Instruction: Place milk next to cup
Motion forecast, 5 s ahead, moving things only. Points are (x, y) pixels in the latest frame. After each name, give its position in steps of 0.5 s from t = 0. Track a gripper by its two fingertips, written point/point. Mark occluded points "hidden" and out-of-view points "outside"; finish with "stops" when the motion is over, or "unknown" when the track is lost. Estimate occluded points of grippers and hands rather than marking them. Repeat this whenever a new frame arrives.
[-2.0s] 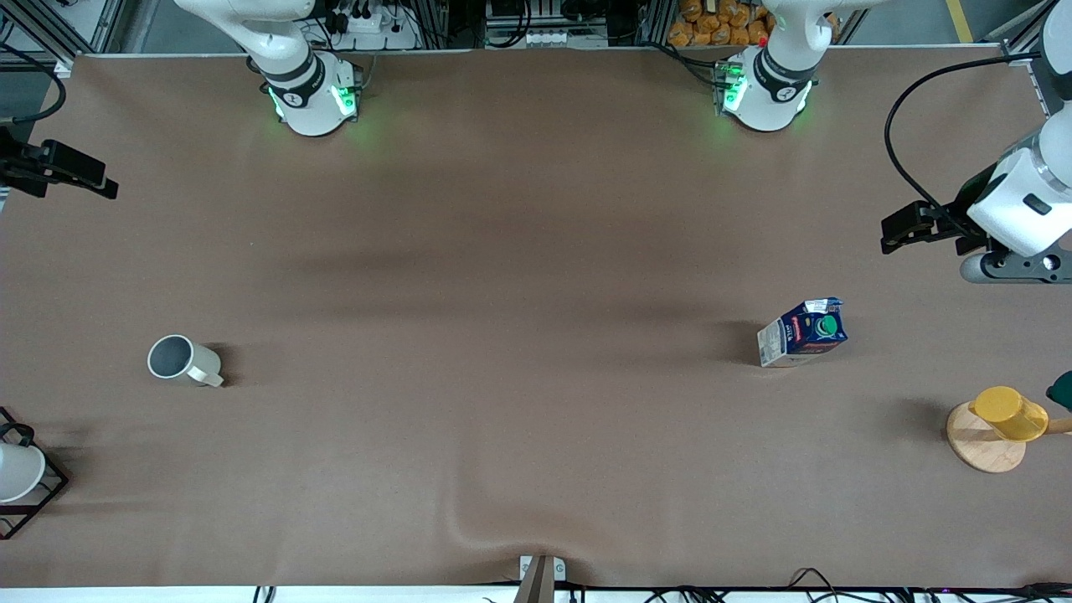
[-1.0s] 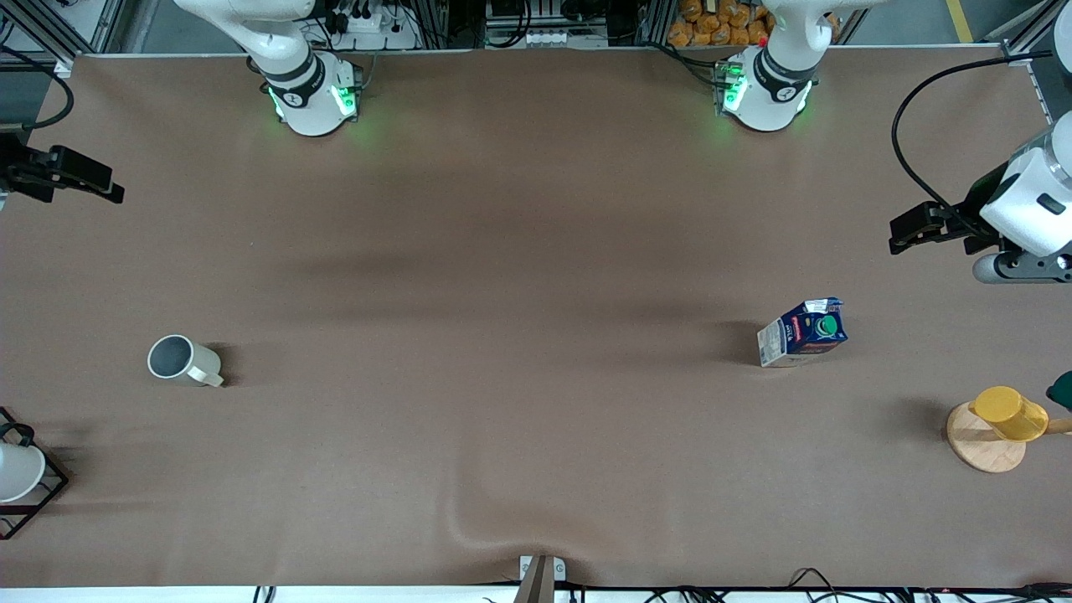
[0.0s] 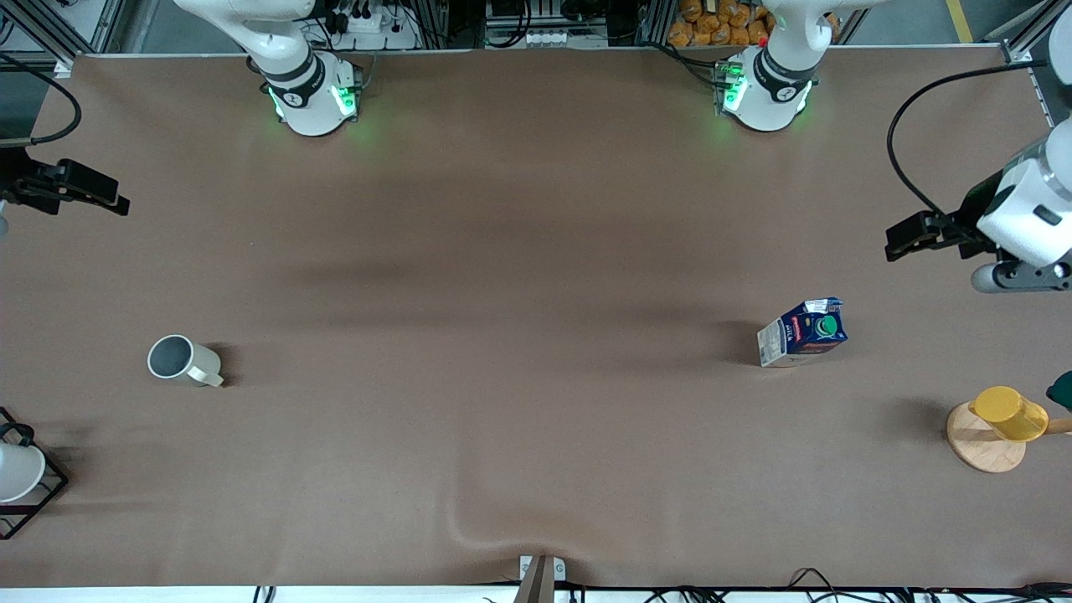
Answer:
grey mug: (184, 360) (184, 360) (184, 360) (184, 360) (184, 360) (184, 360) (184, 360) (184, 361) (194, 363) (247, 365) (342, 365)
robot's left gripper: (890, 257)/(957, 253) (857, 305)/(916, 298) (820, 339)/(872, 327) (795, 348)/(845, 337) (798, 334)/(849, 324) (793, 329)/(839, 320) (796, 332)/(830, 326) (810, 334)/(836, 330) (815, 337)/(842, 332) (824, 335)/(852, 329) (821, 321)/(850, 316)
robot's right gripper: (58, 207)/(123, 207) (67, 220)/(130, 221) (83, 303)/(142, 308) (96, 334)/(149, 340) (80, 350)/(133, 339) (102, 379)/(148, 347) (134, 392)/(168, 355) (156, 391)/(175, 368) (171, 384)/(172, 382) (217, 385)/(219, 383) (311, 383)/(313, 382)

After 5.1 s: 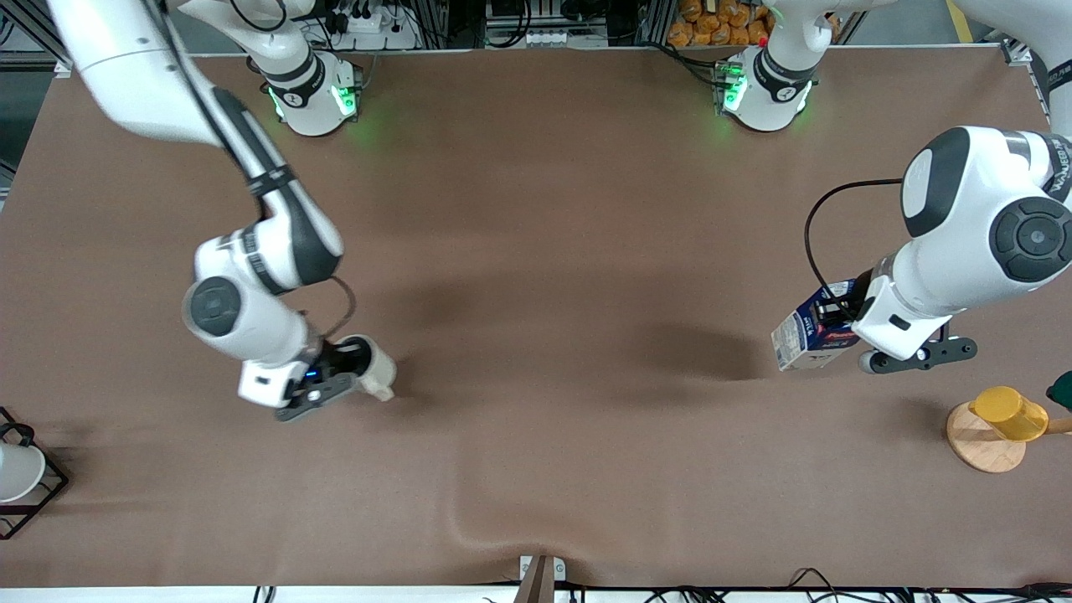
grey mug: (364, 365) (430, 357) (497, 350) (521, 345) stops
blue and white milk carton: (817, 327) (815, 326) (812, 325) (792, 321) (723, 299) (630, 279) (589, 275) (551, 272) (531, 278) (525, 283) (521, 285)
robot's left gripper: (820, 319)/(849, 314) (812, 317)/(841, 312) (814, 317)/(843, 312) (790, 314)/(819, 308) (721, 287)/(749, 279) (625, 257)/(651, 250) (561, 248)/(587, 244) (527, 249)/(552, 247) (517, 260)/(541, 259) (513, 271)/(539, 269) (501, 272)/(549, 268)
robot's right gripper: (342, 378)/(344, 377) (428, 359)/(430, 359) (495, 341)/(498, 341) (476, 329)/(508, 331) (420, 326)/(474, 334) (287, 346)/(344, 342) (145, 335)/(205, 322) (87, 279)/(155, 268) (39, 230)/(113, 226) (27, 204)/(103, 200) (31, 199)/(105, 195)

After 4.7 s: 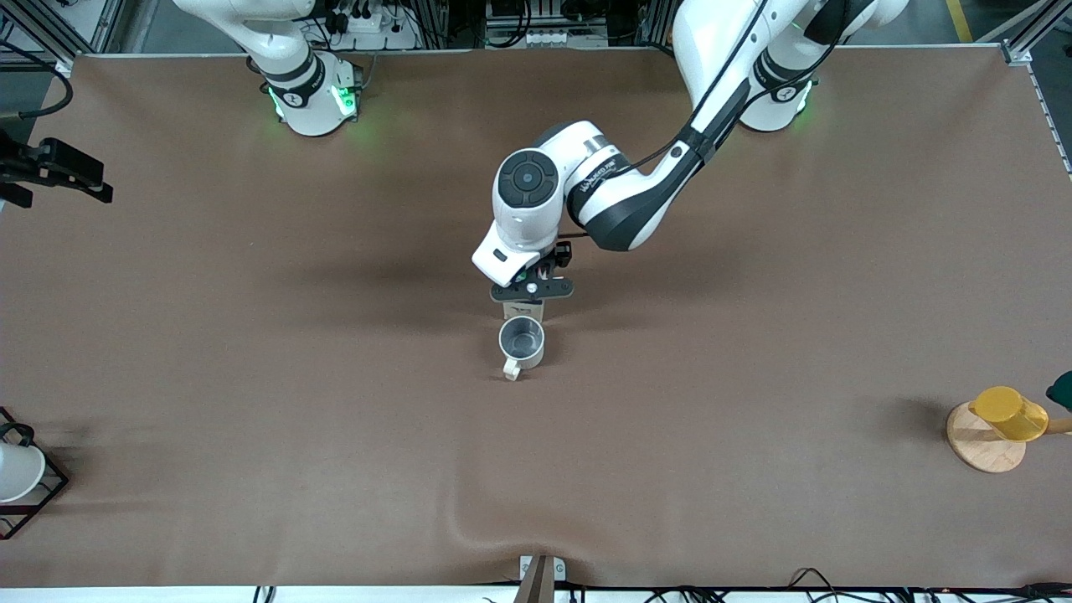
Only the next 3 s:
robot's left gripper: (508, 271)/(544, 269) (498, 273)/(548, 269) (579, 287)/(636, 272) (747, 327)/(805, 308) (850, 290)/(919, 282) (883, 241)/(957, 244) (888, 228)/(961, 230)
robot's right gripper: (31, 200)/(106, 195) (25, 199)/(100, 195) (13, 197)/(91, 193) (27, 202)/(103, 197) (63, 224)/(134, 217) (64, 218)/(135, 214) (78, 213)/(147, 209)

